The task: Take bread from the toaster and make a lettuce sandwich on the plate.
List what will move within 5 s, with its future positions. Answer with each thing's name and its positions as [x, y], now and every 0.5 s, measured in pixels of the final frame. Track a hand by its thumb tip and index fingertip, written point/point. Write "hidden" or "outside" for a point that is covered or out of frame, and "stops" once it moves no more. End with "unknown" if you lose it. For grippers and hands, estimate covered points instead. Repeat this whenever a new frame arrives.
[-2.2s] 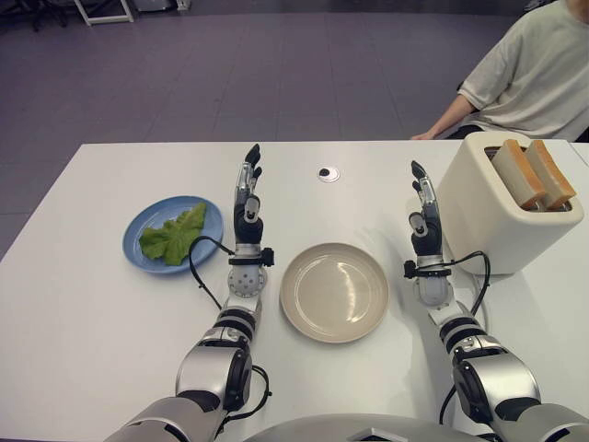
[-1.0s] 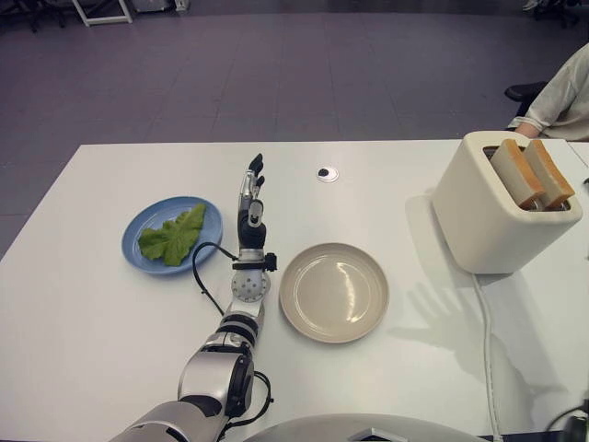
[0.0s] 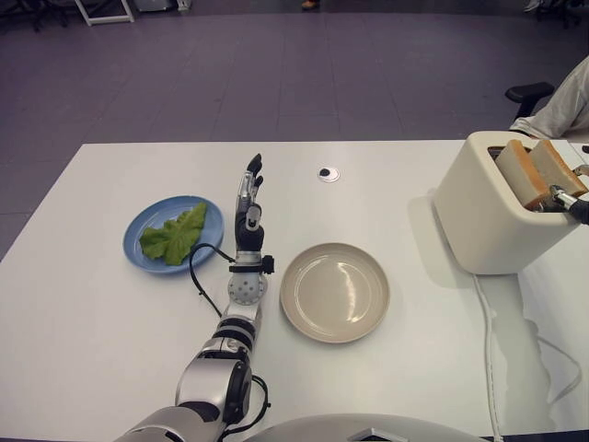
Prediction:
slice of white bread: [555, 172] [477, 209] [399, 246] [340, 278] [357, 290] [359, 288] stops
green lettuce leaf: [174, 236] [174, 236] [174, 236] [174, 236] [174, 236] [175, 233] [176, 231] [171, 229] [167, 228] [173, 211] [183, 191]
beige plate: [334, 293] [334, 293] [334, 293] [338, 293] [355, 292] stops
left robot hand: [255, 208]/[259, 155] [240, 203]/[242, 142] [226, 198]/[225, 128] [206, 193]/[196, 114] [164, 192]/[115, 93] [171, 224]/[147, 168] [178, 248]/[171, 224] [185, 239]/[168, 205] [193, 229]/[165, 187] [185, 215]/[163, 180] [175, 202]/[162, 175]
right robot hand: [552, 189]/[576, 170] [481, 214]/[497, 195] [410, 239]/[418, 220] [357, 260]/[356, 238] [373, 268]/[361, 229] [381, 258]/[370, 203] [388, 249]/[378, 182] [388, 249]/[380, 186] [388, 248]/[382, 191] stops

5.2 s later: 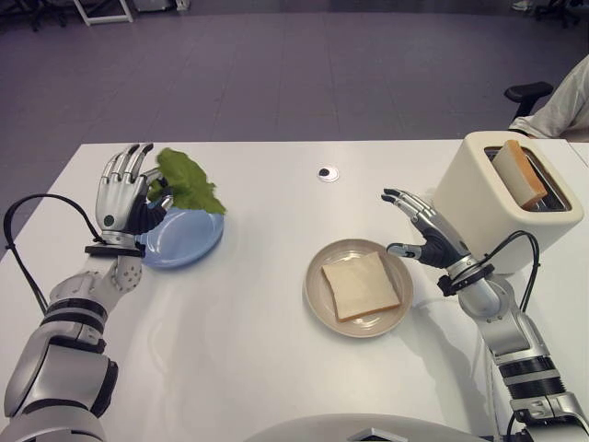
slice of white bread: [518, 176] [518, 176] [518, 176] [518, 174] [517, 173] [516, 171] [451, 214] [385, 257] [358, 274] [356, 274] [358, 280]
green lettuce leaf: [187, 183] [296, 227] [351, 265] [350, 269] [349, 273] [349, 276] [348, 277] [348, 277] [348, 277] [349, 276] [351, 281]
left robot hand: [170, 196]/[161, 173] [279, 228]/[277, 208] [336, 265]/[338, 246] [327, 271]/[329, 237] [319, 277]/[321, 229] [310, 284]/[312, 220] [293, 277]/[289, 204] [276, 271]/[266, 187] [291, 304]/[295, 224] [327, 361]/[359, 297] [329, 355]/[353, 309]
right robot hand: [387, 250]/[382, 196] [402, 231]/[399, 173] [448, 203]/[453, 135] [471, 200]/[480, 146] [493, 196]/[508, 157] [515, 192]/[536, 168] [457, 217]/[468, 197] [398, 243]/[401, 226] [370, 254]/[370, 238] [361, 255]/[364, 238] [389, 275]/[389, 258]

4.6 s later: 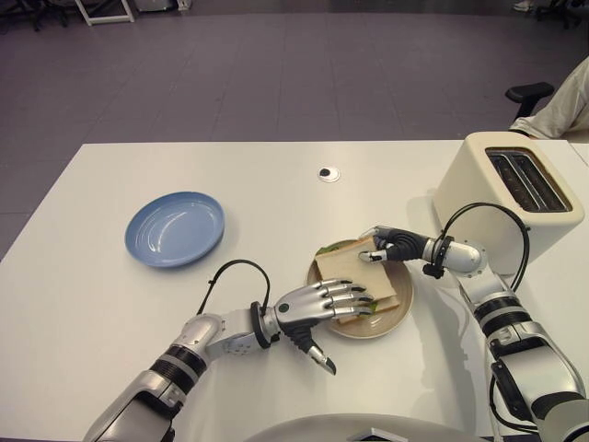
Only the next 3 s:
slice of white bread: [362, 288] [364, 294] [367, 300] [355, 252] [343, 203] stops
slice of white bread: [355, 274] [359, 282] [363, 289] [351, 242] [340, 194] stops
green lettuce leaf: [349, 276] [352, 283] [355, 289] [345, 244] [335, 198] stops
beige plate: [360, 289] [364, 294] [367, 299] [354, 251] [341, 203] stops
left robot hand: [334, 373]/[372, 311] [328, 350]/[348, 309] [321, 328]/[324, 307] [319, 291]/[323, 272] [318, 255]/[322, 238] [255, 207]/[262, 159] [251, 203]/[251, 149]
right robot hand: [360, 255]/[363, 238] [397, 279]/[395, 263] [433, 304]/[428, 288] [381, 283]/[377, 266] [328, 262]/[327, 243] [438, 187]/[424, 140] [438, 193]/[429, 138]

